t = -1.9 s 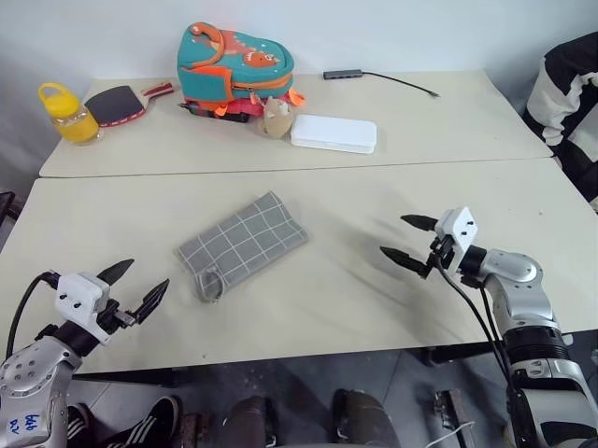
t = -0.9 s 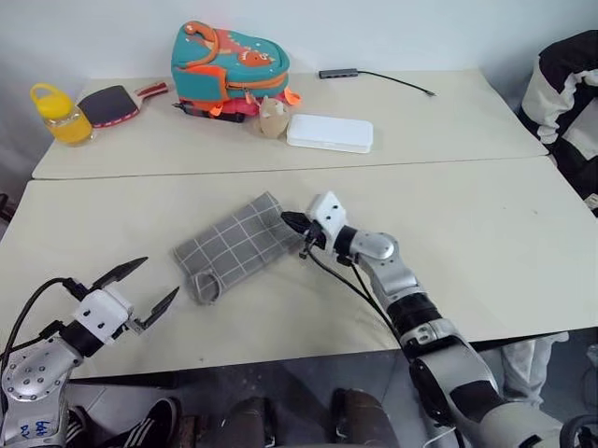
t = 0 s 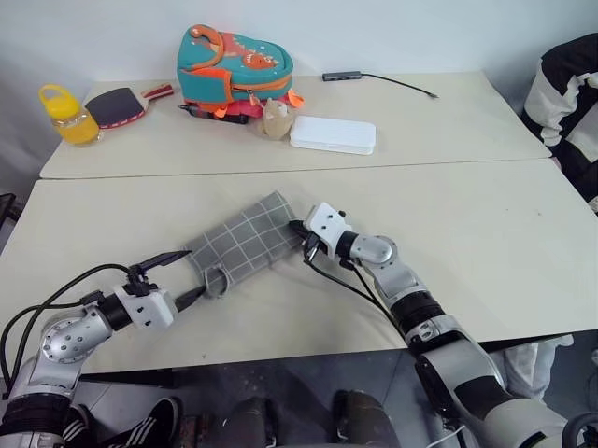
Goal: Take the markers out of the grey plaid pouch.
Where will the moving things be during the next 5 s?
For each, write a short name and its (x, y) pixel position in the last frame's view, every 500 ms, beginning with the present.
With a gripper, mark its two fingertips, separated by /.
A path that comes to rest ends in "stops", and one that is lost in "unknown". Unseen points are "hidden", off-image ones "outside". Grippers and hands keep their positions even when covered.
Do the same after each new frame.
grey plaid pouch: (248, 243) (248, 244) (251, 241) (256, 235) (272, 231) (281, 231) (285, 230) (287, 229) (289, 233) (291, 237) (303, 240)
left gripper: (192, 251)/(206, 287) (206, 258)/(209, 295) (221, 250)/(221, 284) (224, 258)/(227, 266) (239, 251)/(243, 255) (239, 244)/(241, 262) (235, 245)/(240, 269) (237, 249)/(244, 270) (239, 251)/(242, 266) (241, 253)/(241, 263) (260, 253)/(258, 260)
right gripper: (289, 222)/(291, 227) (289, 223)/(291, 228) (291, 223)/(292, 228) (295, 218)/(292, 229) (312, 212)/(312, 238) (315, 220)/(320, 235) (317, 222)/(324, 231) (322, 219)/(327, 230) (332, 220)/(332, 239) (342, 220)/(336, 248) (301, 223)/(289, 246)

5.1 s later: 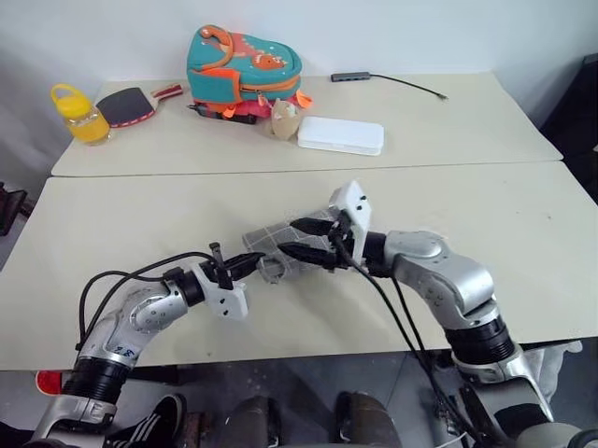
grey plaid pouch: (306, 241) (308, 243) (305, 237) (291, 236) (291, 237) (293, 237) (298, 237) (305, 241) (309, 241) (317, 239) (335, 238)
black marker with red cap: hidden hidden hidden hidden hidden hidden hidden hidden hidden (326, 238) (342, 249)
left gripper: (265, 253)/(263, 259) (269, 253)/(265, 259) (267, 250)/(263, 259) (243, 249)/(238, 260) (241, 250)/(237, 261) (242, 250)/(238, 260) (248, 248)/(244, 259) (257, 249)/(252, 259) (263, 244)/(260, 254) (265, 245)/(263, 257) (288, 259)/(291, 265)
right gripper: (290, 223)/(278, 245) (293, 253)/(282, 275) (296, 246)/(298, 252) (353, 223)/(354, 230) (377, 249)/(373, 260) (366, 260)/(363, 271) (320, 236)/(320, 243) (308, 245)/(310, 251) (305, 234)/(306, 245) (303, 234)/(304, 245) (316, 241)/(317, 250)

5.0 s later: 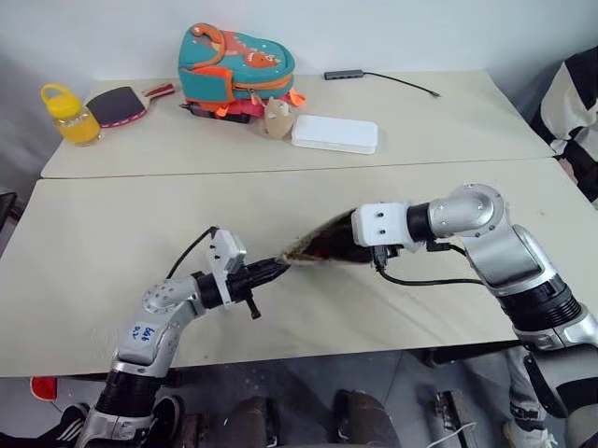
grey plaid pouch: (335, 238) (344, 237) (337, 231) (323, 217) (278, 197) (283, 199) (288, 203) (305, 213) (321, 223) (325, 230) (327, 233)
black marker with red cap: (342, 249) hidden (349, 237) (354, 221) (404, 193) (412, 240) (397, 241) (406, 239) stops
green highlighter: hidden hidden hidden hidden (265, 202) (270, 203) (276, 205) (290, 213) hidden hidden hidden
left gripper: (288, 259)/(291, 265) (299, 261)/(302, 267) (292, 250)/(295, 255) (269, 222)/(274, 229) (227, 214)/(230, 217) (232, 217)/(235, 220) (237, 218)/(240, 222) (258, 227)/(261, 230) (279, 239)/(282, 243) (289, 248)/(291, 251) (290, 249)/(292, 253)
right gripper: (316, 241)/(317, 250) (320, 237)/(322, 250) (323, 232)/(324, 242) (323, 208)/(325, 230) (371, 182)/(368, 196) (387, 233)/(386, 245) (368, 215)/(364, 241) (308, 194)/(308, 203) (296, 221)/(298, 228) (304, 230)/(306, 238) (304, 232)/(307, 243)

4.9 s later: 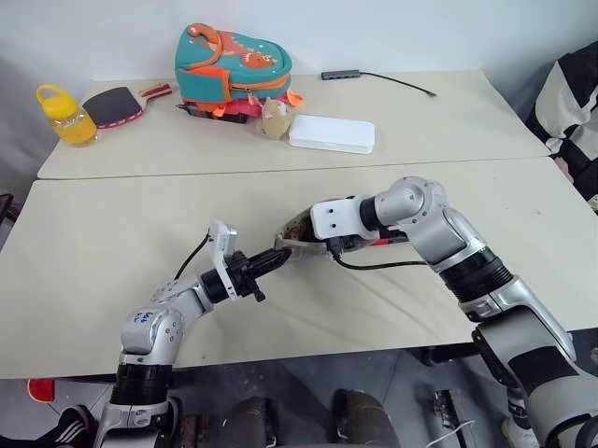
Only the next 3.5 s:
grey plaid pouch: (326, 232) (329, 234) (331, 231) (319, 221) (306, 215) (289, 208) (271, 201) (267, 207)
black marker with red cap: (403, 238) (403, 238) (403, 238) (403, 238) (406, 246) (414, 265) (423, 284) (431, 301)
green highlighter: hidden hidden hidden (332, 217) (337, 218) (355, 222) (372, 226) (383, 228)
left gripper: (290, 248)/(292, 252) (291, 253)/(293, 257) (289, 249)/(292, 255) (277, 236)/(280, 240) (260, 225)/(267, 232) (239, 216)/(254, 230) (217, 206)/(241, 227) (202, 198)/(230, 221)
right gripper: (304, 231)/(306, 242) (306, 236)/(310, 246) (309, 234)/(312, 244) (312, 218)/(313, 229) (325, 204)/(322, 221) (349, 191)/(341, 217) (374, 179)/(359, 213) (382, 173)/(363, 210)

